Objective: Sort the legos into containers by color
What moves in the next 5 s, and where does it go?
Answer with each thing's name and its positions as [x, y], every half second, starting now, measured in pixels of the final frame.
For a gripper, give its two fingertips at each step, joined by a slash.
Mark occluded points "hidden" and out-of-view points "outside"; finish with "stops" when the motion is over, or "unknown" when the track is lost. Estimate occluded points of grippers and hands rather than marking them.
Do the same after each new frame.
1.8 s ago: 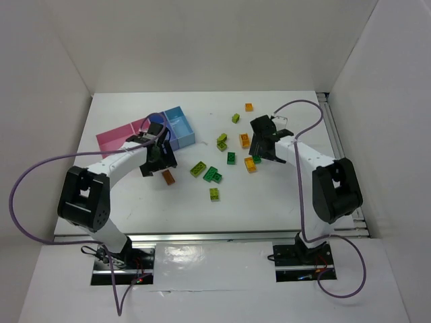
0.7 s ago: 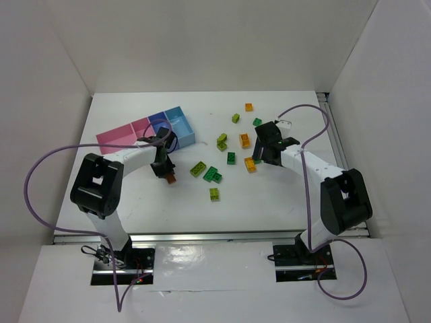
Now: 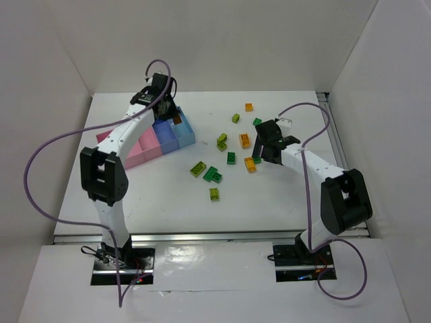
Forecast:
pink and blue compartment tray: [146, 140] [146, 140] [146, 140] [146, 140] [146, 140] [146, 140] [146, 140] [146, 140] [146, 140] [146, 140] [156, 139]
brown lego brick: [176, 118] [176, 127] hidden hidden hidden [176, 129] [176, 129] [176, 129] [176, 129] [176, 129] [185, 127]
long lime lego brick: [198, 169] [198, 169] [198, 169] [198, 169] [196, 164] [164, 130] [162, 131] [163, 133] [163, 133] [163, 133] [172, 132]
robot's left gripper: [171, 116]/[174, 115] [170, 122]/[183, 118] [184, 138]/[197, 138] [192, 166]/[202, 169] [195, 164]/[195, 164] [161, 127]/[161, 127] [152, 128]/[165, 123] [147, 133]/[161, 128] [142, 133]/[156, 127] [128, 139]/[140, 132] [144, 144]/[154, 138]
robot's right gripper: [262, 155]/[282, 160] [257, 154]/[279, 159] [243, 160]/[265, 163] [246, 162]/[268, 167] [247, 163]/[268, 167] [248, 163]/[269, 167] [240, 164]/[263, 166] [220, 187]/[241, 182] [208, 198]/[225, 191] [205, 195]/[223, 188] [209, 191]/[219, 188]

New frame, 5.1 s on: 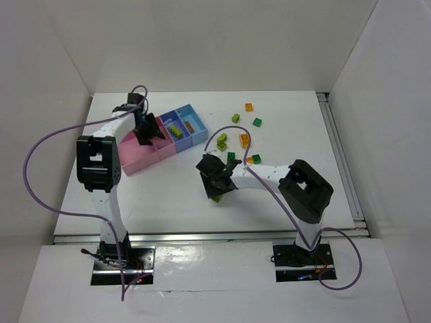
pink and blue compartment tray: [160, 139] [171, 140] [161, 142] [163, 148] stops
brown lego brick: [189, 127] [199, 125] [191, 130] [193, 136] [193, 137] [193, 137] hidden hidden hidden [193, 137] hidden
long lime lego brick: [176, 131] [186, 131] [179, 134] [180, 140] [181, 140] [181, 140] hidden hidden [181, 140] stops
lime lego brick: [217, 196] [221, 198] [213, 160] [193, 138] [183, 139] [180, 145] hidden hidden hidden hidden hidden
small dark green lego brick: hidden hidden [217, 178] [217, 178] [217, 178] [217, 178] [217, 178] [217, 178] [224, 173] stops
robot's left gripper: [152, 144]/[162, 139] [160, 148]/[169, 144] [144, 150]/[153, 146] [156, 161]/[166, 158] [142, 151]/[157, 145] [128, 147]/[143, 139] [180, 155]/[194, 156] [198, 174]/[212, 178] [200, 171]/[215, 176] [203, 173]/[219, 180] [203, 173]/[207, 174]
robot's right gripper: [211, 194]/[223, 190] [216, 195]/[224, 192] [213, 158]/[222, 157] [187, 129]/[195, 128] [177, 130]/[185, 129] [172, 129]/[186, 126] [234, 140]/[247, 141] [241, 160]/[258, 163] stops

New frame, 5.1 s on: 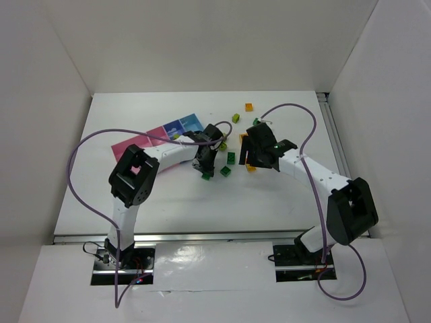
long dark green lego brick: [207, 174] [174, 159] [142, 158] [138, 164] stops
small dark green lego brick: [226, 172] [226, 172] [224, 172] [221, 173] hidden hidden hidden [137, 164] stops
robot's left gripper: [205, 173]/[205, 173] [171, 145]/[171, 145] [138, 159]/[138, 159] [126, 159]/[141, 152] [118, 149]/[132, 139] [115, 149]/[127, 136] [110, 149]/[121, 134] [113, 145]/[125, 132] [152, 138]/[168, 132] [145, 137]/[161, 130] [114, 140]/[129, 130]
robot's right gripper: [243, 161]/[259, 163] [238, 164]/[254, 165] [220, 170]/[238, 168] [216, 172]/[225, 170] [194, 161]/[201, 159] [150, 138]/[157, 134] [134, 147]/[141, 142] [163, 152]/[174, 145] [220, 154]/[238, 154] [227, 160]/[235, 160] [189, 162]/[197, 160]

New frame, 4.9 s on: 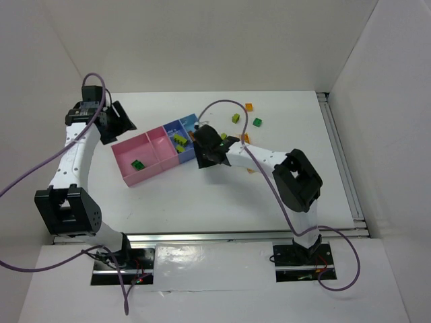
orange lego brick: [244, 141] [244, 141] [244, 141] [244, 141] [244, 141] [230, 138] [172, 129] [167, 141] [162, 147] stops
robot's left gripper: [118, 138]/[133, 129] [94, 147]/[107, 133] [92, 148]/[105, 132] [141, 143]/[158, 136] [143, 142]/[160, 136] [129, 141]/[146, 134] [105, 151]/[120, 139] [105, 154]/[120, 141] [106, 154]/[120, 142] [109, 152]/[123, 140] [110, 152]/[124, 140]
robot's right gripper: [200, 163]/[207, 161] [139, 148]/[146, 144] [143, 147]/[155, 140] [236, 132]/[252, 135] [236, 141]/[253, 142] [236, 132]/[243, 132] [164, 121]/[171, 119] [159, 137]/[166, 134] [172, 131]/[181, 129] [235, 149]/[253, 150] [236, 161]/[252, 159]

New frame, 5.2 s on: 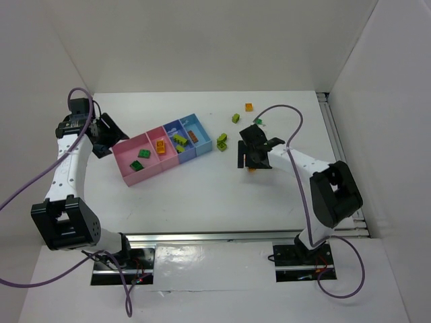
orange lego brick: [250, 164] [246, 163] [240, 162] hidden [163, 148] [167, 155] stops
small lime lego brick: [236, 118] [236, 118] [236, 118] [236, 118] [236, 118] [236, 118] [236, 118] [236, 122] [236, 124] hidden [178, 144]
robot's right gripper: [243, 166]/[261, 166] [241, 166]/[256, 167] [231, 161]/[238, 160] [164, 136]/[171, 134] [154, 142]/[168, 137] [207, 114]/[223, 115] [227, 119]/[243, 123] [232, 117]/[236, 118] [217, 119]/[222, 119] [180, 129]/[185, 128] [196, 130]/[203, 129]

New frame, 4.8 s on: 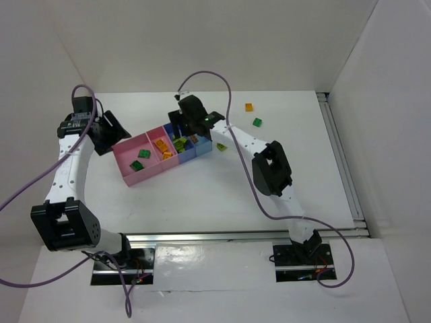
narrow lime lego brick: hidden [221, 138] [221, 139] [218, 136] [189, 130] [176, 131] stops
square lime lego brick: [222, 146] [222, 147] [224, 148] [225, 149] [225, 149] [225, 149] [225, 149] [228, 147] [219, 138] [191, 135] [178, 134]
robot's right gripper: [176, 133]/[191, 128] [218, 127]/[235, 129] [215, 135]/[229, 138] [217, 131]/[222, 131] [181, 119]/[186, 118] [191, 131]/[200, 130] [216, 142]/[234, 142] [226, 147]/[238, 147] [222, 139]/[229, 139] [177, 121]/[185, 120] [187, 125]/[198, 124]

